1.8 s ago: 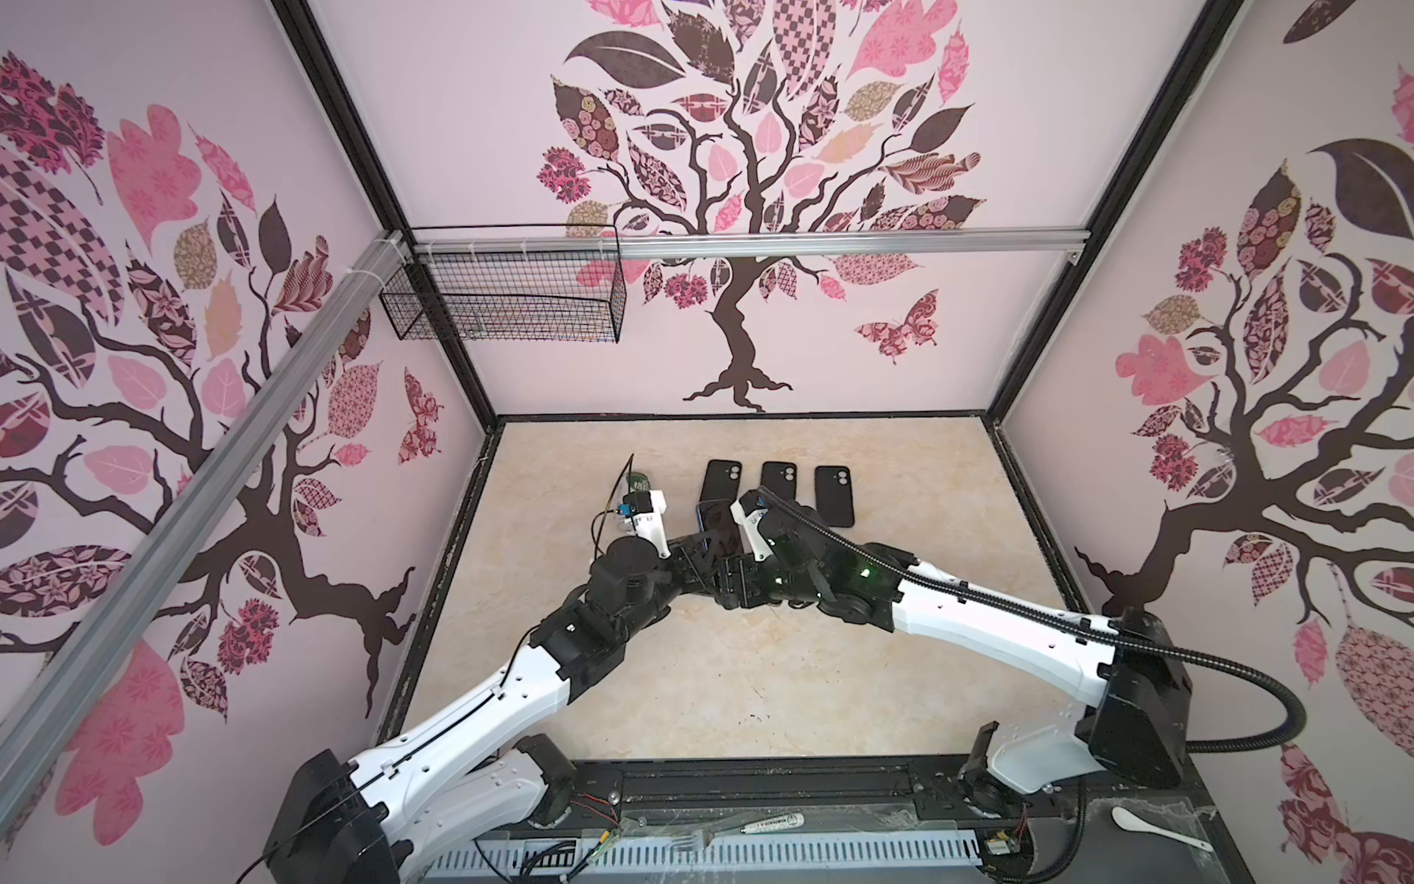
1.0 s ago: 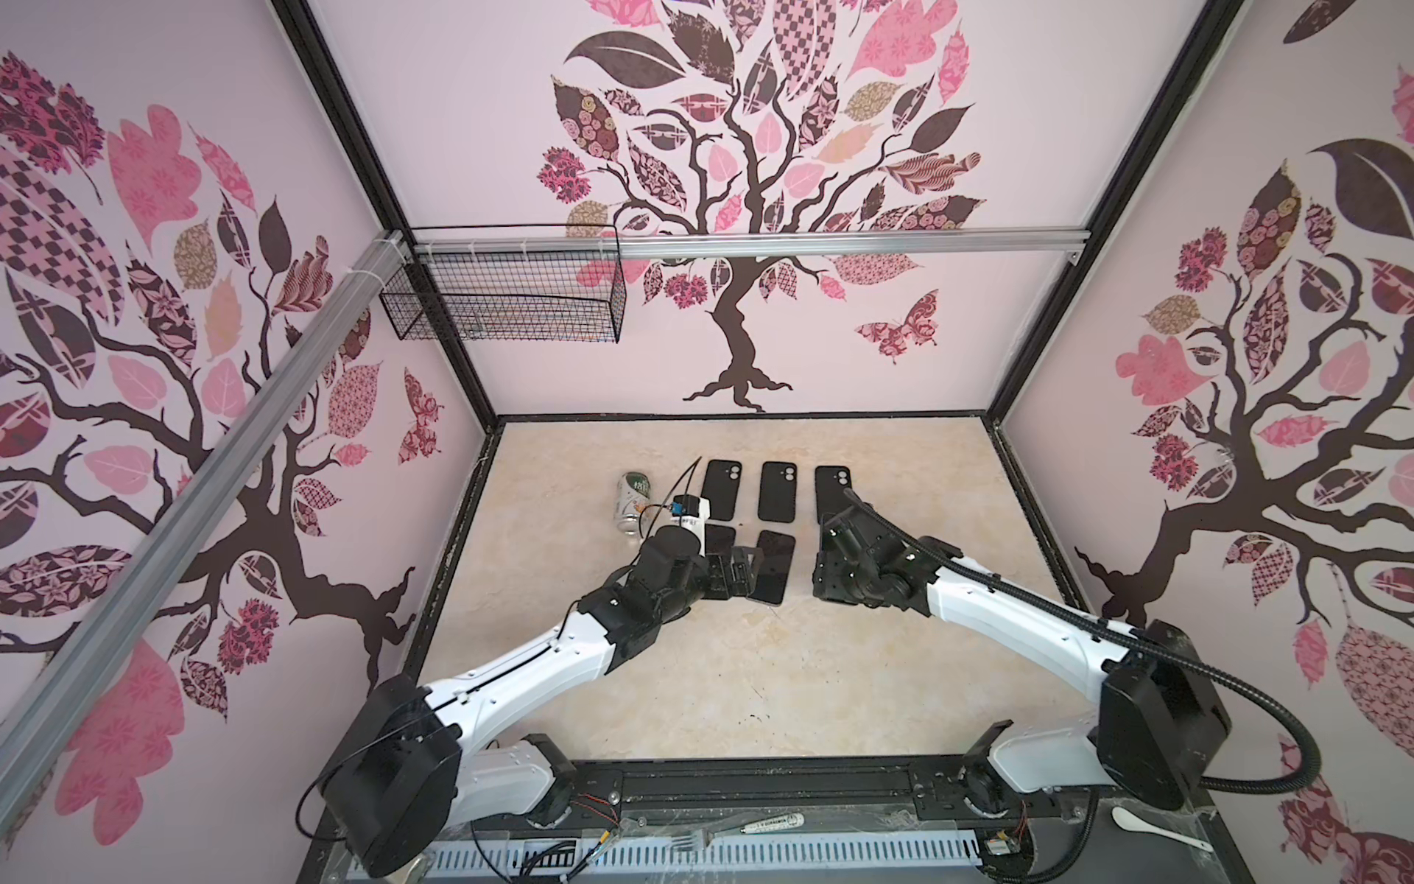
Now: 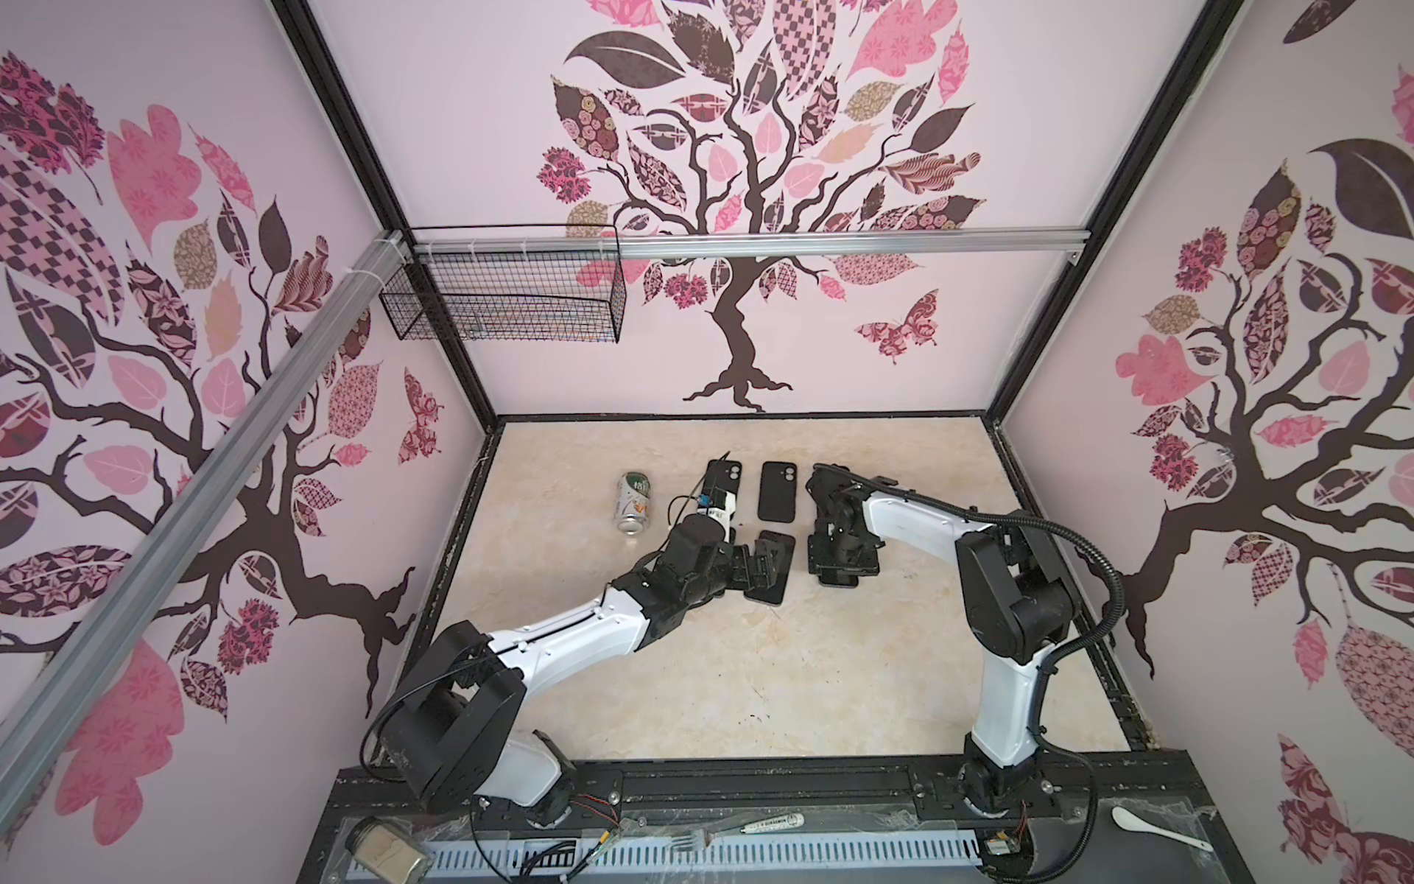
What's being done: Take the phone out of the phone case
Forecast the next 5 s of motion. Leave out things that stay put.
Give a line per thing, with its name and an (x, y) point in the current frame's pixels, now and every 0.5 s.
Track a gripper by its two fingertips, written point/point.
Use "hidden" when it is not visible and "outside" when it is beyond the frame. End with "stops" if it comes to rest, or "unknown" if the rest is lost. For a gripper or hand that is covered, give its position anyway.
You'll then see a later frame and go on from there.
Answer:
robot's left gripper: (735, 548)/(782, 549) (736, 548)/(782, 548) (737, 549)/(783, 549) (737, 549)/(783, 549) (737, 549)/(783, 549) (737, 549)/(783, 549) (712, 537)/(761, 541) (619, 551)/(663, 535) (610, 563)/(651, 543) stops
robot's right gripper: (818, 570)/(856, 572) (822, 578)/(860, 579) (822, 579)/(861, 580) (822, 579)/(861, 582) (822, 579)/(861, 582) (820, 579)/(864, 581) (823, 562)/(869, 564) (750, 560)/(801, 565) (741, 562)/(791, 568) stops

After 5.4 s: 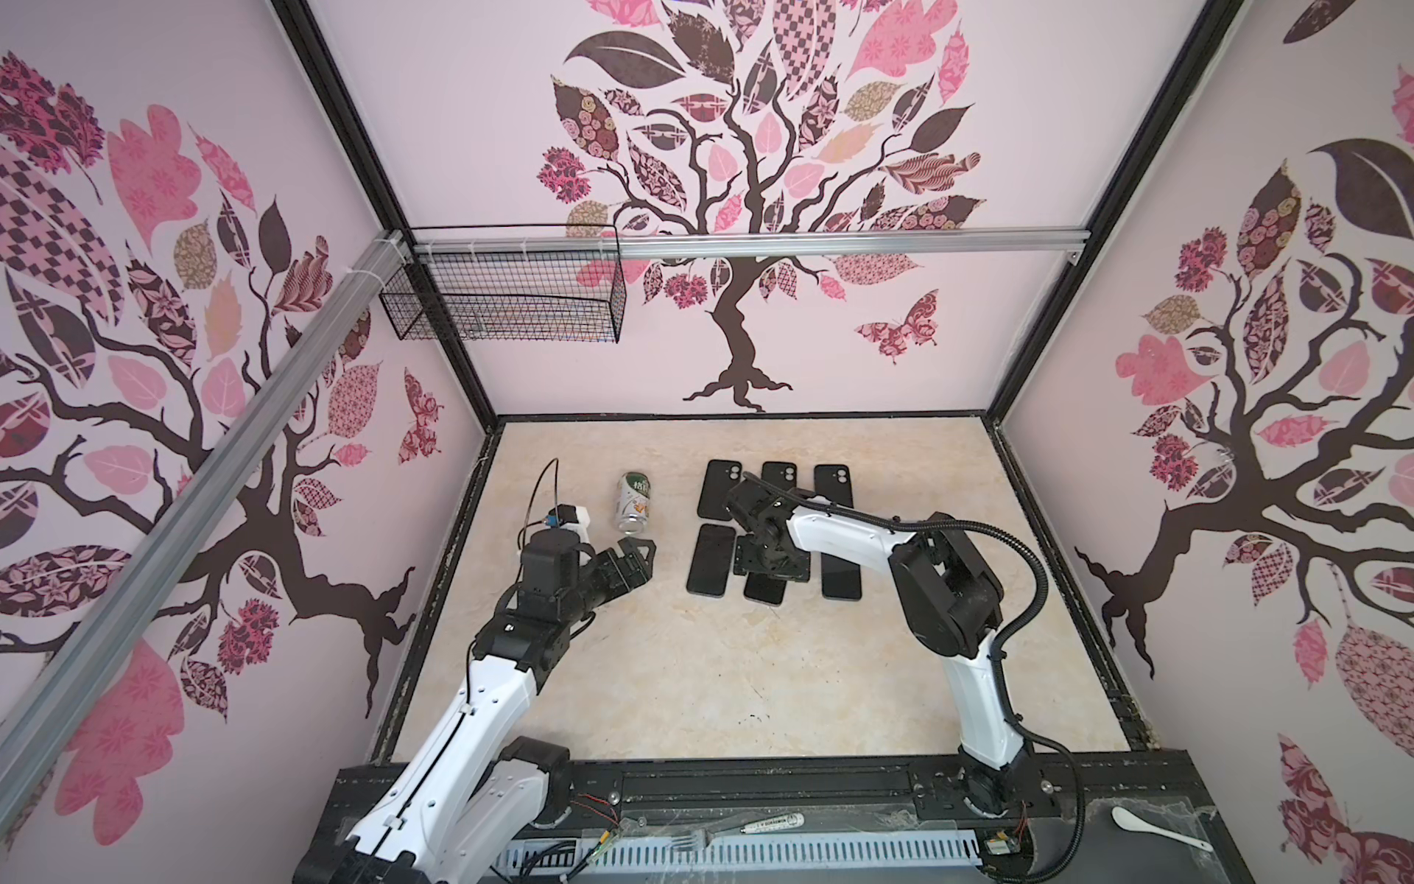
robot's left gripper: (612, 565)/(653, 546) (613, 565)/(654, 546) (615, 566)/(657, 547) (622, 569)/(671, 564) (659, 568)/(711, 572) (681, 553)/(730, 562) stops
robot's right gripper: (746, 568)/(791, 573) (753, 569)/(791, 572) (753, 570)/(793, 571) (757, 568)/(805, 569) (799, 542)/(850, 539) (814, 541)/(866, 535) stops

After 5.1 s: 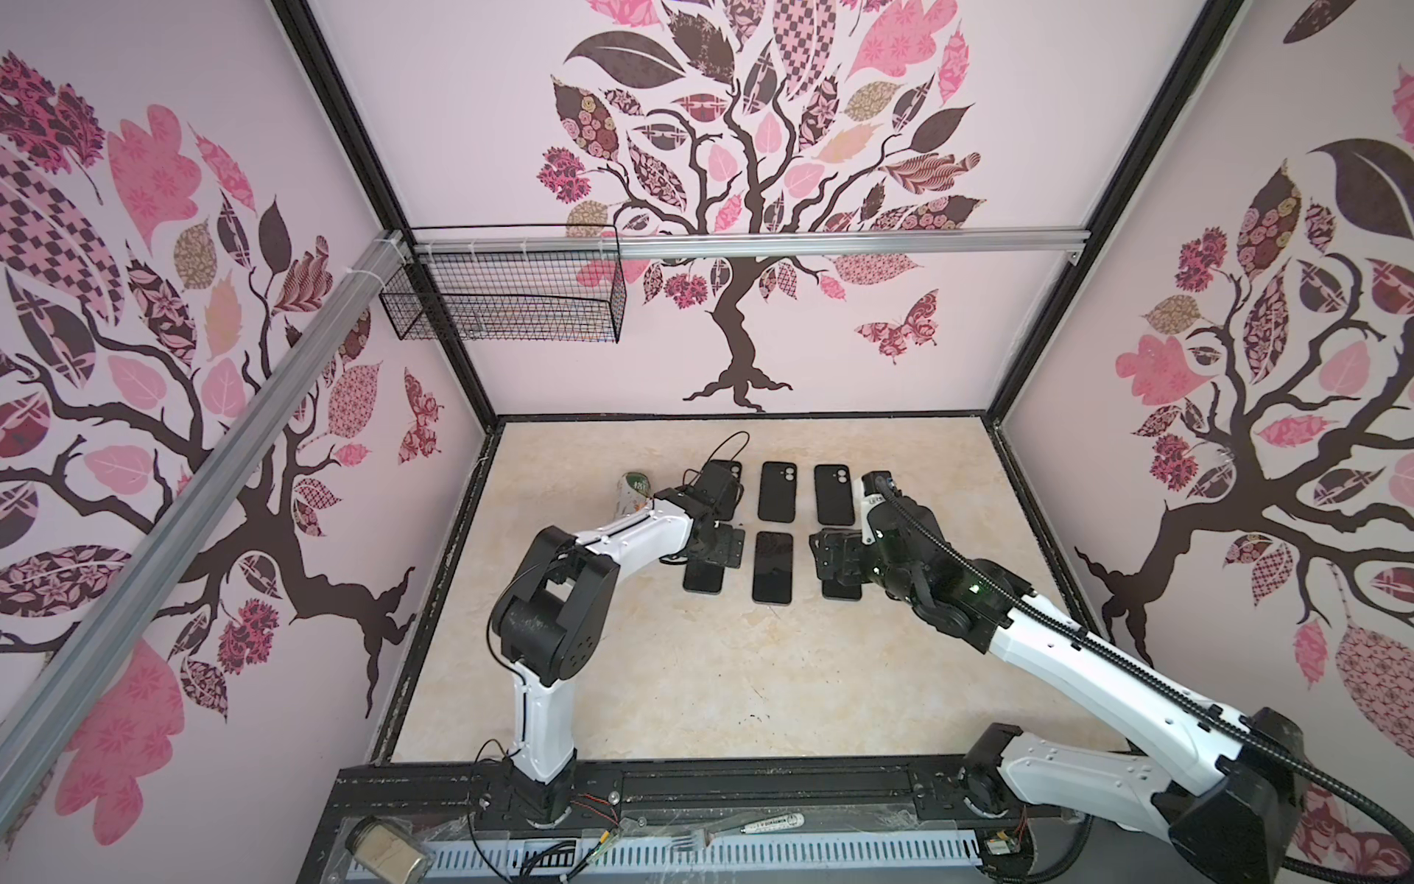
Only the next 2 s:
robot's left gripper: (682, 544)/(731, 551) (614, 534)/(670, 536) (544, 552)/(602, 547) (539, 543)/(594, 540) (538, 531)/(590, 525)
robot's right gripper: (812, 538)/(867, 534) (856, 526)/(911, 530) (893, 522)/(951, 528) (907, 526)/(963, 532) (906, 524)/(958, 530)

